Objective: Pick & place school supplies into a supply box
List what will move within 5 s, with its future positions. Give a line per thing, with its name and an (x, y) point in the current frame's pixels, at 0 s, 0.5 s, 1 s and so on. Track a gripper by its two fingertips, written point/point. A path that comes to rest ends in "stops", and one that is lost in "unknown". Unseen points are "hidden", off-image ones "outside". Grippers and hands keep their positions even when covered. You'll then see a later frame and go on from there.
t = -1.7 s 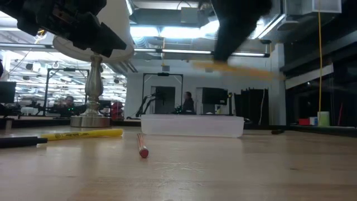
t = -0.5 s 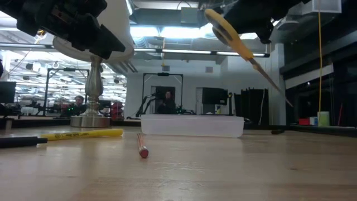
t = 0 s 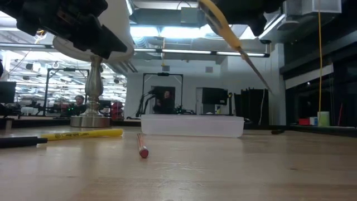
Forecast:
yellow-handled scissors: (232, 40) (217, 48) (201, 56) (191, 80) (188, 101) (187, 106) (187, 106) (188, 106) (188, 107) (188, 112) (189, 112)
translucent plastic box: (192, 126) (192, 126) (192, 126) (192, 126) (193, 126) (193, 126) (193, 126) (194, 126) (197, 126) (200, 126) (201, 126)
robot's right gripper: (209, 15)/(210, 21) outside/(191, 3) (178, 18)/(180, 22) (173, 74)/(175, 75) (172, 96)/(174, 97) (172, 97)/(174, 98) (172, 97)/(174, 98) (172, 97)/(175, 99) (174, 99)/(176, 100) (172, 104)/(174, 105) (173, 105)/(175, 107)

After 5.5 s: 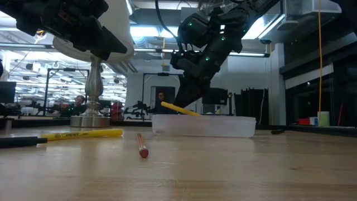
robot's left gripper: (126, 50)/(126, 50) (126, 50)/(126, 50) (126, 50)/(126, 50) (121, 59)/(121, 59) (109, 57)/(109, 57) (93, 80)/(93, 80) (87, 95)/(87, 95) (92, 96)/(94, 95) (87, 121)/(92, 122) (91, 130)/(96, 131) (90, 131)/(95, 133)
robot's right gripper: (174, 107)/(177, 108) (174, 106)/(177, 108) (169, 85)/(172, 86) (180, 61)/(180, 61) (182, 54)/(182, 54) (182, 48)/(182, 48) (182, 48)/(182, 48) (183, 45)/(182, 45) (183, 45)/(182, 45) (183, 46)/(183, 46) (183, 48)/(183, 49)

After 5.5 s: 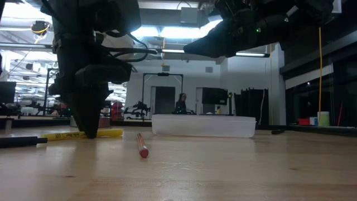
yellow marker: (82, 135) (85, 135) (85, 135) (81, 117) (104, 87) (129, 62) (160, 56) (167, 52) (182, 47) (190, 74) (195, 98)
robot's left gripper: (86, 140)/(91, 142) (90, 141)/(91, 141) (91, 137)/(92, 137) (89, 117)/(89, 117) (100, 90)/(100, 90) (133, 60)/(132, 60) (161, 56)/(161, 56) (169, 49)/(169, 48) (181, 44)/(181, 44) (190, 76)/(190, 76) (195, 98)/(195, 98)
robot's right gripper: (184, 49)/(183, 49) (184, 49)/(183, 49) (184, 50)/(184, 51) (184, 51)/(184, 51) (184, 50)/(184, 51) (195, 41)/(195, 42) (214, 40)/(213, 40) (223, 35)/(223, 35) (227, 38)/(227, 38) (226, 51)/(226, 51) (227, 57)/(227, 57)

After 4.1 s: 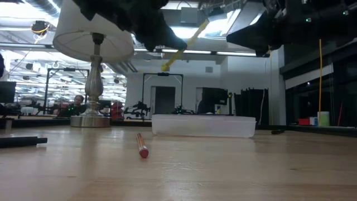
yellow marker: (185, 46) (192, 80) (194, 100) (189, 110) (192, 130) stops
robot's left gripper: (185, 47)/(185, 47) (191, 80)/(191, 80) (193, 101)/(193, 101) (188, 105)/(188, 106) (188, 106)/(188, 106) (183, 72)/(183, 71) (163, 50)/(163, 50) (142, 44)/(142, 44) (139, 40)/(139, 40) (135, 38)/(135, 37) (136, 38)/(136, 38)
robot's right gripper: (226, 37)/(226, 38) (227, 54)/(227, 54) (226, 57)/(226, 57) (224, 50)/(224, 50) (224, 50)/(224, 50) (225, 47)/(225, 47) (231, 53)/(231, 53) (234, 65)/(235, 65) (235, 61)/(235, 62) (235, 63)/(235, 63) (230, 61)/(231, 61)

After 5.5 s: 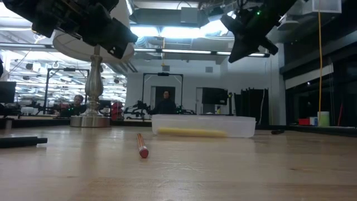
robot's right gripper: (231, 60)/(231, 60) (253, 79)/(253, 79) (273, 87)/(273, 87) (278, 89)/(278, 89) (278, 90)/(280, 90) (275, 90)/(282, 91) (272, 113)/(279, 114) (279, 124)/(287, 126) (274, 122)/(281, 124) (279, 132)/(286, 134) (281, 132)/(288, 133)

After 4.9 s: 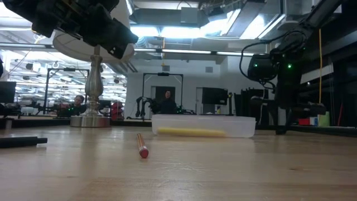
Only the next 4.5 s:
black pen: (281, 132) (283, 132) (284, 132) (274, 127) (255, 109) (243, 76) (228, 67) (214, 84) (208, 100) (209, 110)
robot's right gripper: (280, 132)/(288, 133) (285, 133)/(288, 133) (285, 134)/(287, 134) (271, 126)/(273, 126) (249, 114)/(250, 114) (238, 71)/(239, 72) (227, 64)/(226, 65) (212, 82)/(212, 83) (206, 101)/(206, 101) (208, 113)/(208, 112)

